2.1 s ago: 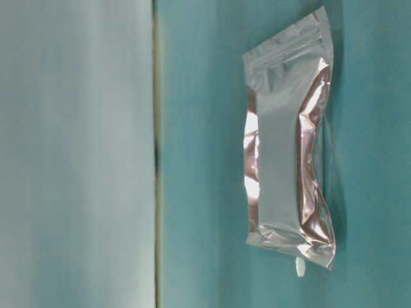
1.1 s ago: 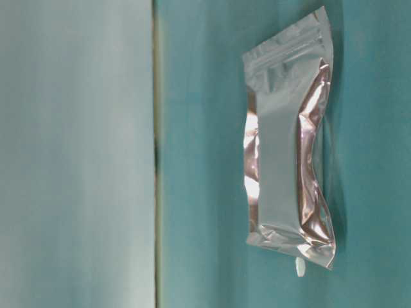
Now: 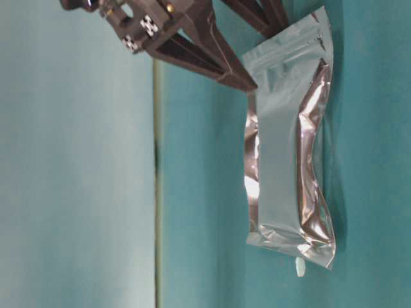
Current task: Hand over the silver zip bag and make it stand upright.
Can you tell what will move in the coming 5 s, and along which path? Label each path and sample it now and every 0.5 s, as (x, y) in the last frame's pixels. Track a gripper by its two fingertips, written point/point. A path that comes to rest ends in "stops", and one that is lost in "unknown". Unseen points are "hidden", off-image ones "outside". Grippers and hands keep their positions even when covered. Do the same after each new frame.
silver zip bag: (288, 145) (285, 144) (282, 143) (272, 139) (229, 122) (181, 110) (159, 116) (168, 137) (175, 145) (179, 146) (183, 146)
left gripper: (254, 89)/(286, 49) (269, 85)/(290, 58) (283, 82)/(294, 68) (277, 78)/(280, 74) (186, 74)/(187, 70) (124, 88)/(121, 85) (103, 114)/(101, 112) (110, 135)/(108, 133) (118, 145)/(116, 143) (126, 147)/(124, 146) (134, 150)/(132, 149)

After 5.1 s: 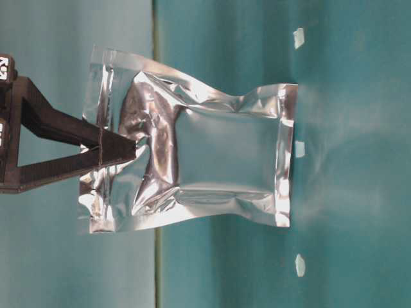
silver zip bag: (184, 146) (187, 150) (190, 150) (193, 149) (193, 148) (193, 149) (193, 149) (193, 149) (191, 149) (185, 147) (184, 149)
left gripper: (136, 150)/(134, 150) (141, 155)/(138, 154) (146, 155)/(144, 154) (150, 153)/(148, 152) (152, 153)/(149, 152) (152, 153)/(149, 153) (151, 154)/(149, 153) (151, 154)/(148, 153) (145, 148)/(140, 149) (131, 133)/(120, 136) (105, 66)/(88, 78)
right gripper: outside (166, 303)/(158, 302) (188, 271)/(176, 269) (226, 215)/(207, 212) (254, 182)/(230, 183) (265, 151)/(240, 157) (268, 149)/(246, 155) (270, 148)/(252, 154) (271, 149)/(256, 153) (269, 153)/(257, 155) (270, 156)/(258, 158)

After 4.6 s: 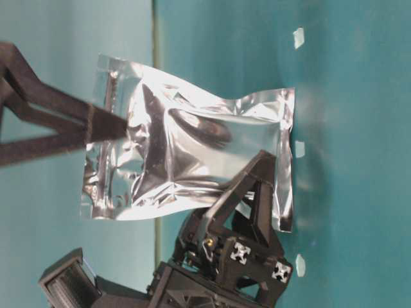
left gripper: (127, 129)/(116, 133) (98, 47)/(80, 62) (31, 9)/(32, 2) outside outside outside outside outside outside outside outside
right gripper: (269, 153)/(258, 156) (270, 156)/(259, 159) (271, 157)/(259, 159) (272, 156)/(260, 158) (274, 153)/(263, 156) (276, 152)/(265, 154) stops

